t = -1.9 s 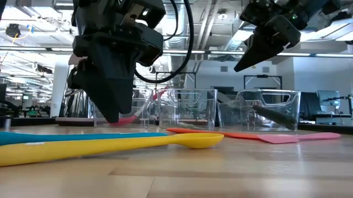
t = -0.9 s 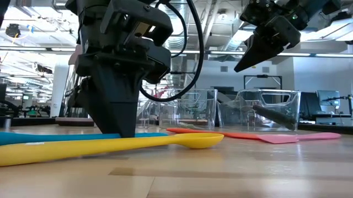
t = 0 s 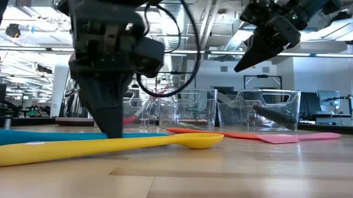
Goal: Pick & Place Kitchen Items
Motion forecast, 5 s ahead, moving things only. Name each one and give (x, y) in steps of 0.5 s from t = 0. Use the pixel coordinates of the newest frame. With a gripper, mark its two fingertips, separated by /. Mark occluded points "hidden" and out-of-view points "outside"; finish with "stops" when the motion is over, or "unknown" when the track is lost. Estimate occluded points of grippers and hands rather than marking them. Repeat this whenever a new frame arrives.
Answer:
blue silicone spoon: (74, 137) (85, 95) (128, 57) (158, 37) (178, 24) (182, 25) (189, 28) (197, 25) (198, 24) (197, 24) (197, 29)
robot's left gripper: (120, 141)/(120, 141) (135, 91)/(135, 91) (153, 48)/(153, 48) (175, 9)/(175, 9) (186, 4)/(187, 4) (189, 4)/(189, 3) (200, 9)/(201, 9) (203, 5)/(204, 5) (203, 5)/(204, 5) (203, 6)/(204, 5) (200, 5)/outside
robot's right gripper: (235, 70)/(235, 70) (233, 68)/(233, 68) (220, 33)/(220, 33) (211, 27)/(211, 27) (187, 29)/(187, 29) (186, 33)/(185, 36) (187, 19)/(184, 29) (186, 25)/(184, 30) (185, 28)/(185, 29) (185, 28)/(185, 29) (185, 31)/(185, 32)

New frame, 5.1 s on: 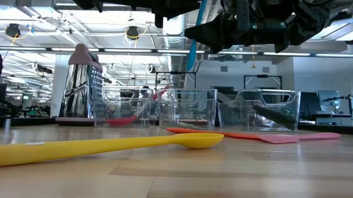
blue silicone spoon: (197, 30) (197, 30) (196, 32) (194, 34) (193, 36) (188, 39) (164, 39) (143, 59) (132, 89) (128, 103) (129, 107)
robot's left gripper: (200, 6)/outside (199, 7)/outside (201, 6)/outside (202, 9)/(204, 2) (202, 6)/(203, 4) (201, 16)/(201, 15) (177, 20)/(178, 19) (151, 43)/(152, 43) (141, 77)/(142, 76) (138, 93)/(139, 93) (136, 93)/(140, 93)
robot's right gripper: (185, 32)/(185, 32) (185, 31)/(185, 32) (183, 39)/(182, 39) (181, 36)/(181, 36) (181, 35)/(181, 36) (188, 34)/(186, 39) (212, 19)/(211, 19) (215, 22)/(215, 22) stops

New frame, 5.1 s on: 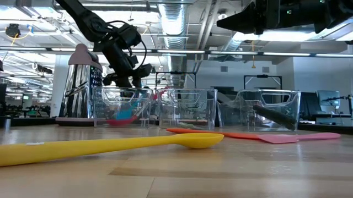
blue silicone spoon: (130, 108) (130, 109) (130, 109) (130, 109) (130, 109) (130, 110) (130, 112) (128, 115) (126, 116) stops
robot's left gripper: (135, 93)/(141, 92) (144, 73)/(150, 71) (169, 34)/(169, 34) outside outside outside outside outside (92, 4)/(92, 3) (92, 3)/(92, 3) outside
robot's right gripper: (217, 24)/(217, 24) (217, 25)/(217, 25) (217, 25)/(217, 25) (217, 25)/(217, 25) (217, 25)/(217, 25) (217, 26)/(217, 26) (217, 26)/(217, 26) (209, 11)/(209, 11) (179, 49)/(179, 49) (173, 54)/(173, 54) (154, 97)/(146, 100)

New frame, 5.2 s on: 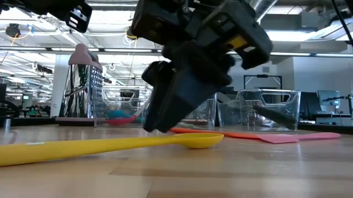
yellow silicone spoon: (106, 146) (105, 146) (109, 140) (119, 134) (123, 135) (129, 133) (137, 114) (147, 68) (163, 32) (168, 23) (170, 23)
robot's left gripper: outside outside outside outside outside outside outside outside outside (126, 20)/(126, 20) (141, 27)/(141, 27)
robot's right gripper: (162, 127)/(149, 128) (184, 158)/(168, 155) (165, 155)/(162, 155) (158, 147)/(158, 147) (163, 146)/(160, 146) (168, 152)/(167, 152) (169, 132)/(168, 132) (158, 79)/(158, 79) (162, 38)/(162, 39) (164, 30)/(164, 31) (170, 31)/(170, 32)

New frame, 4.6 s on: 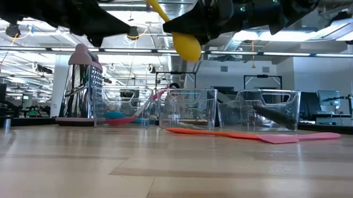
yellow silicone spoon: (168, 23) (171, 23) (173, 23) stops
robot's left gripper: (131, 28)/(131, 28) (141, 27)/(141, 27) (142, 27)/(142, 26) (143, 18)/(142, 14) (145, 8)/outside (154, 12)/outside (163, 8)/outside (170, 9)/outside (160, 17)/(159, 11) (163, 5)/(162, 1) (163, 4)/outside
robot's right gripper: (164, 27)/(164, 28) (172, 31)/(172, 31) (172, 31)/(172, 32) (172, 31)/(172, 31) (171, 30)/(171, 30) (171, 30)/(171, 31) (171, 30)/(171, 30) (172, 32)/(172, 33) (172, 31)/(172, 32) (171, 28)/(171, 29) (171, 28)/(171, 29)

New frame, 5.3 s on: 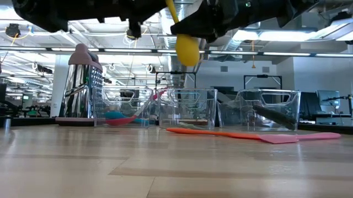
yellow silicone spoon: (177, 23) (178, 26) (178, 27) (178, 30) (162, 36) (146, 58) (143, 77) (145, 90) (147, 104) (147, 109) (147, 109)
robot's left gripper: (173, 0)/outside (179, 3)/(180, 0) (180, 4)/(180, 3) (180, 7)/(180, 6) (168, 12)/(168, 12) (148, 41)/(149, 41) (146, 76)/(146, 76) (145, 84)/(148, 83) (146, 71)/(152, 68) (160, 40)/(162, 35) (159, 24)/(159, 22)
robot's right gripper: (171, 29)/(172, 30) (172, 31)/(172, 31) (171, 26)/(172, 30) (195, 16)/(194, 23) (203, 38)/(202, 38) (200, 35)/(200, 35) (199, 36)/(199, 36) (201, 40)/(201, 40) (201, 40)/(201, 40) (202, 43)/(202, 43) (204, 45)/(204, 45)

